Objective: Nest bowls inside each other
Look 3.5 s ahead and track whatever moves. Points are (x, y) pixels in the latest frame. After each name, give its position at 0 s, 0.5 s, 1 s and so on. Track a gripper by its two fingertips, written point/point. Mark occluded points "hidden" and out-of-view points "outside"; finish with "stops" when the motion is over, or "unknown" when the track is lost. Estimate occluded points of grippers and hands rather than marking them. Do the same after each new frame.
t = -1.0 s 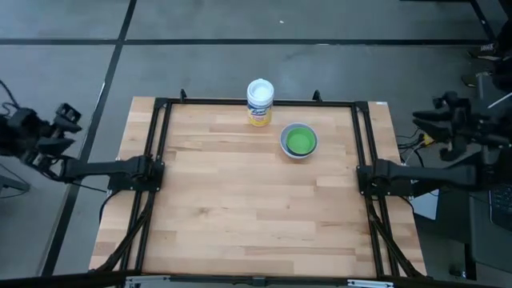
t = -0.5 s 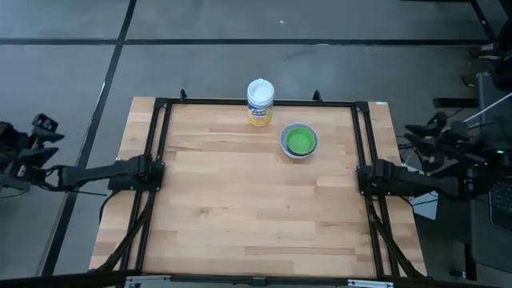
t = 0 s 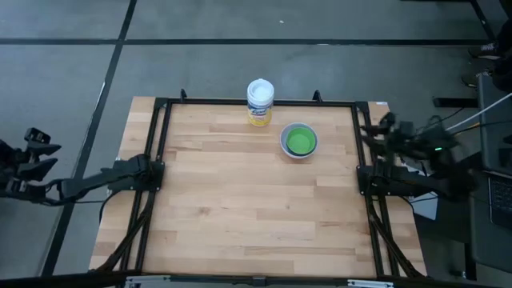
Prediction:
robot's left gripper: (64, 146)/(61, 157) (102, 155)/(99, 166) (147, 150)/(144, 161) (191, 137)/(190, 146) (192, 122)/(196, 128) (202, 134)/(205, 141) (208, 138)/(211, 144) (209, 140)/(212, 147)
robot's right gripper: (360, 137)/(361, 128) (332, 145)/(332, 136) (324, 145)/(326, 136) (323, 145)/(325, 137) (324, 141)/(328, 132) (320, 148)/(322, 139) (316, 151)/(318, 143) (315, 149)/(318, 141)

